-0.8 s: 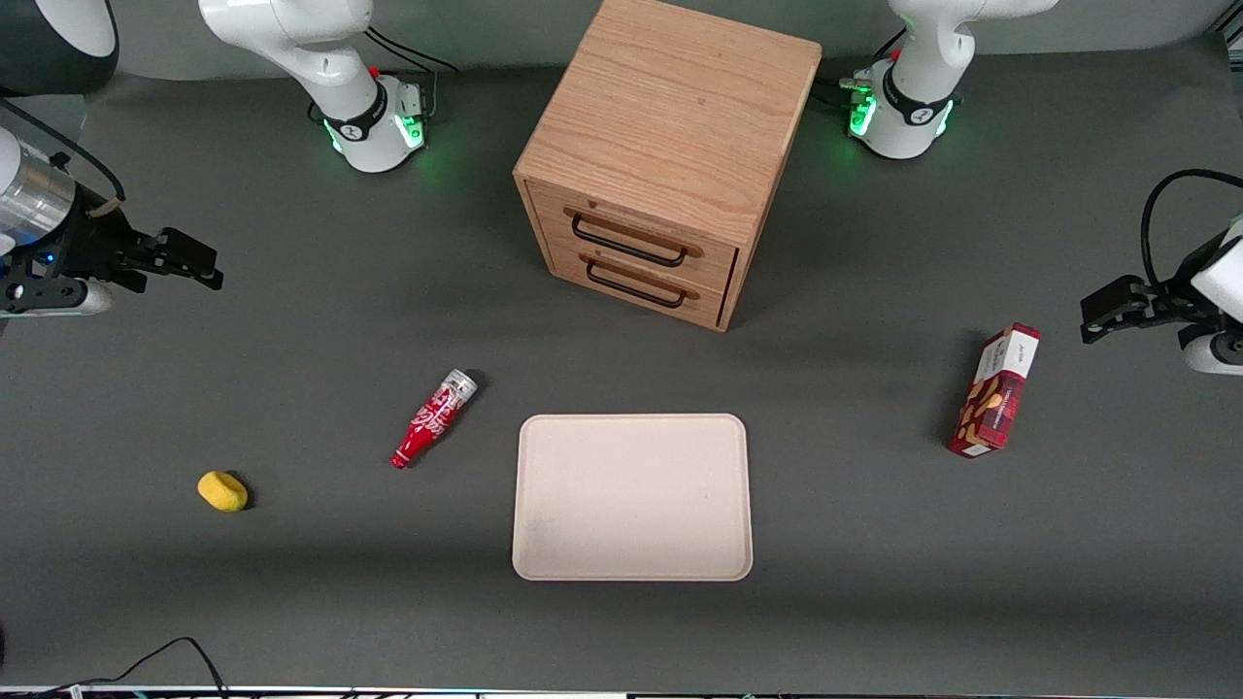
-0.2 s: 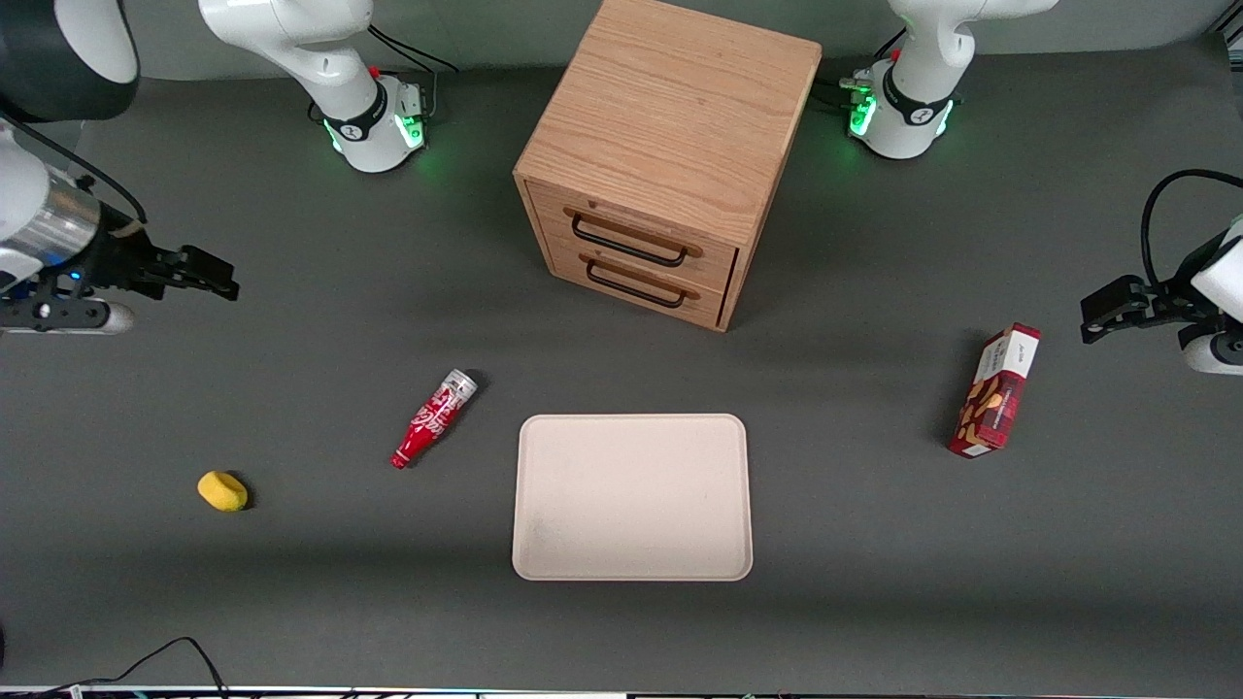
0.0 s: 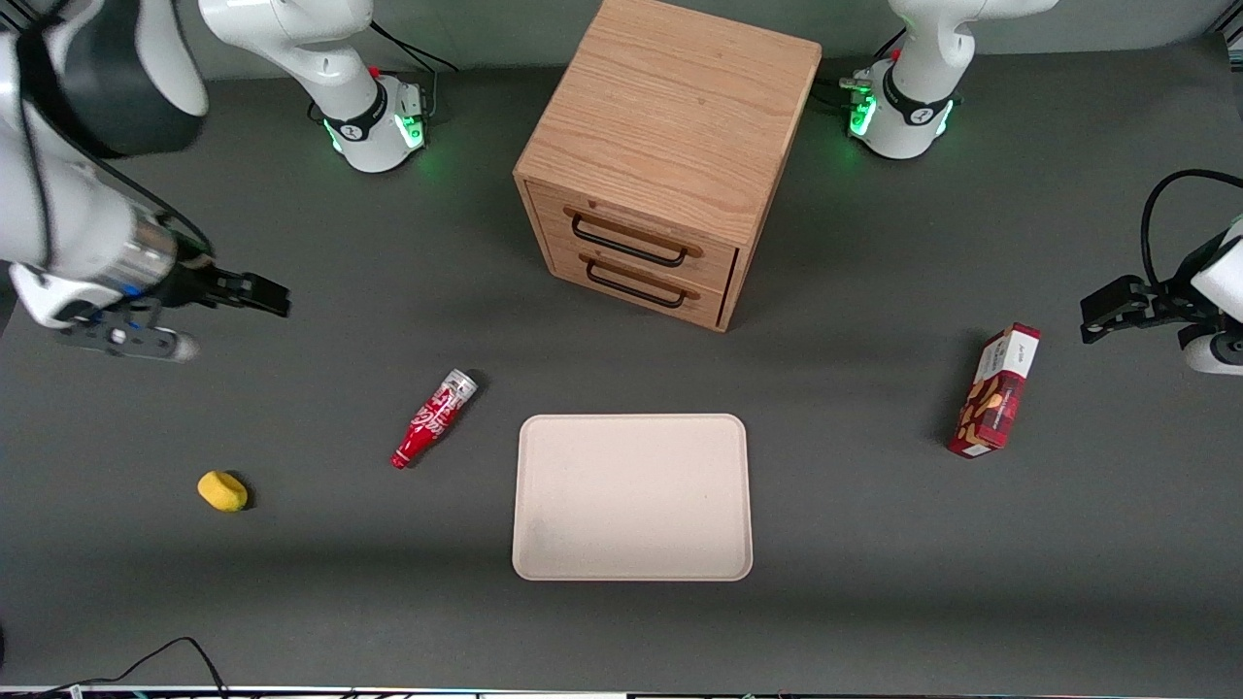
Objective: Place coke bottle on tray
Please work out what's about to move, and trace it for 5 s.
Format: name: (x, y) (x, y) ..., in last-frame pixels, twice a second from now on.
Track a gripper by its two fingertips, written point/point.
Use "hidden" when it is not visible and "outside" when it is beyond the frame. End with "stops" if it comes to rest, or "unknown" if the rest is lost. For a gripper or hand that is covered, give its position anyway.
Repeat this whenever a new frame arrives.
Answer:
red coke bottle: (435, 417) (435, 417) (435, 417) (435, 417) (435, 417) (437, 420) (433, 419) (392, 403) (358, 388) (423, 420) (488, 453)
gripper: (220, 302)/(285, 311) (334, 360)/(390, 381) (386, 391)/(433, 414) (405, 406)/(447, 433) (418, 408)/(456, 437) (425, 414)/(452, 433) (425, 416)/(448, 433) (373, 398)/(403, 415) (321, 375)/(361, 380) (362, 394)/(403, 390) (475, 447)/(510, 444)

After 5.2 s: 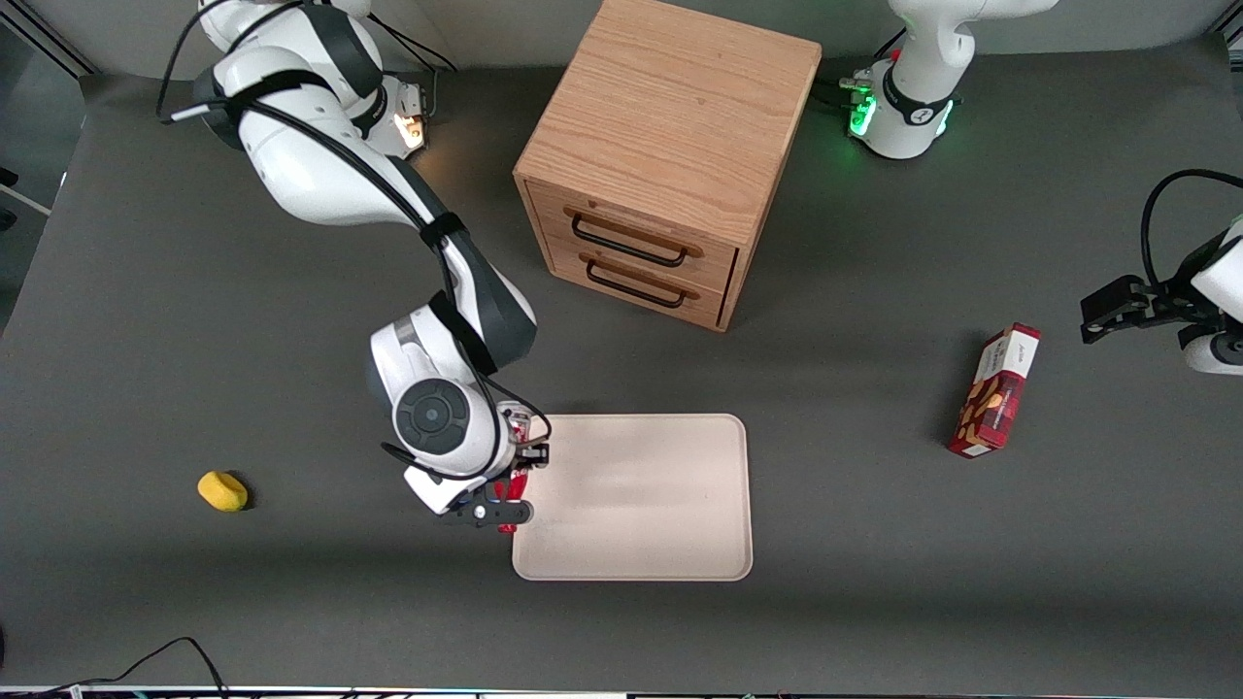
red coke bottle: (513, 466) (522, 471) (532, 475) (542, 480) (550, 481) (554, 482) (550, 480) (547, 480) (553, 480) (563, 480) (577, 477)
gripper: (493, 463)/(527, 463) (516, 480)/(548, 480) (529, 479)/(560, 478) (524, 483)/(555, 481) (514, 484)/(566, 481) (512, 485)/(565, 482) (508, 485)/(562, 480) (504, 481)/(557, 475) (506, 467)/(560, 467) (485, 443)/(542, 445) (416, 404)/(481, 403)

